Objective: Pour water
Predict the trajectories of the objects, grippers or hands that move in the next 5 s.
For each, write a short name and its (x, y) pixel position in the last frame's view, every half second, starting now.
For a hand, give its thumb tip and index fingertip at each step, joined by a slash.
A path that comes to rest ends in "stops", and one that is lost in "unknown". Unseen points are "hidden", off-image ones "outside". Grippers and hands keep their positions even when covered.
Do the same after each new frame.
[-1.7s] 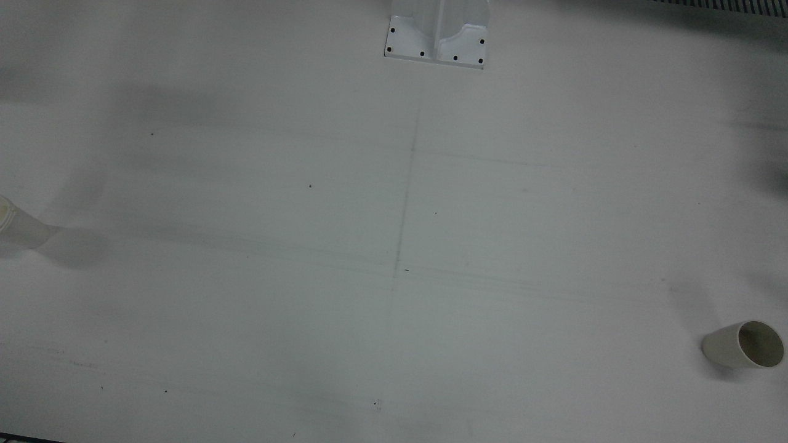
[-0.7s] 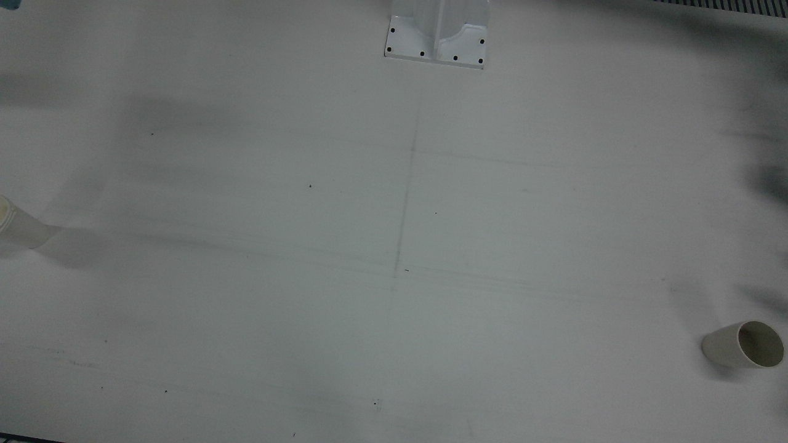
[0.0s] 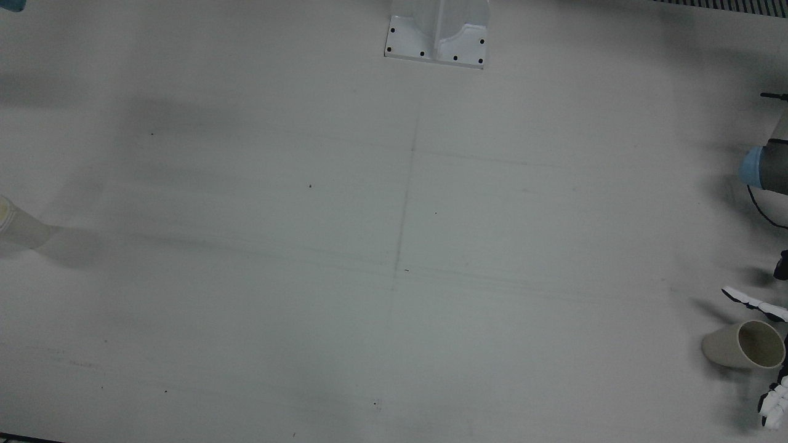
beige plastic cup: (742, 345) (743, 344) (744, 344) (745, 343) (749, 343) (753, 343) (756, 343) (758, 342) (759, 342) (760, 341) (694, 333)
left robot hand: outside outside outside outside outside outside outside (17, 185)/(0, 251) (25, 196)/(0, 251) (38, 214)/(1, 252) outside
right robot hand: (724, 289)/(763, 411) (720, 299)/(752, 393) (715, 309)/(740, 375) (712, 318)/(730, 359) (714, 322)/(731, 359) (717, 326)/(731, 359) (719, 330)/(731, 359) (720, 330)/(733, 359) (721, 329)/(735, 359) (722, 329)/(737, 357) (659, 320)/(667, 348)

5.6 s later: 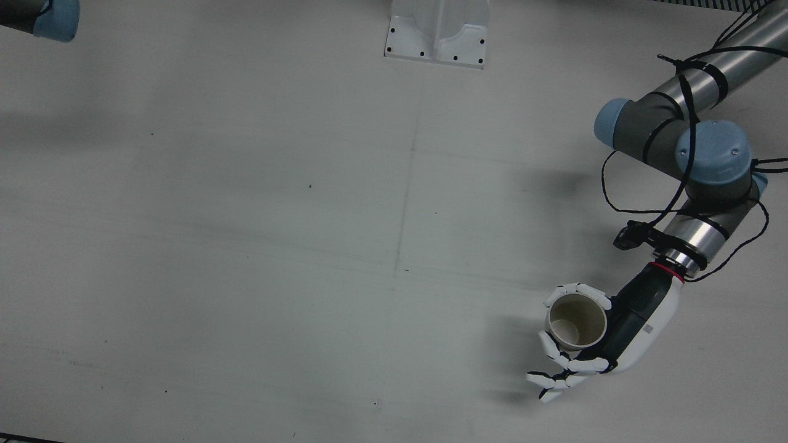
beige plastic cup: (575, 320) (472, 265) (369, 210) (312, 184) (313, 187) (352, 204) (391, 220) (617, 278) (670, 289) (681, 290) (692, 292)
stacked white paper cups: hidden hidden (7, 137) (121, 140) (229, 143) hidden hidden hidden hidden hidden hidden
left robot hand: outside outside (32, 167)/(0, 192) (121, 181)/(121, 177) (206, 193)/(235, 164) outside outside outside outside outside outside
right robot hand: (545, 304)/(542, 332) (464, 244)/(440, 276) (383, 183)/(339, 219) (336, 153)/(278, 191) (333, 153)/(275, 192) (363, 170)/(316, 209) (392, 186)/(356, 225) (589, 257)/(583, 285) (637, 272)/(637, 298) (647, 273)/(647, 298) (658, 273)/(658, 299)

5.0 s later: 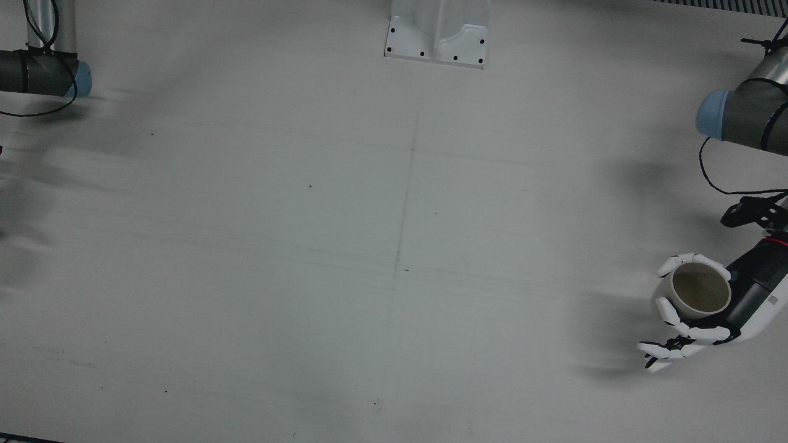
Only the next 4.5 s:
beige plastic cup: (692, 292) (698, 293) (713, 298) (734, 306) (744, 321) (753, 328) (763, 331) stops
right robot hand: (659, 273)/(659, 299) (663, 276)/(666, 302) (676, 280)/(681, 307) (695, 286)/(703, 314) (705, 303)/(713, 332) (718, 309)/(724, 339) (731, 309)/(736, 341) outside outside outside

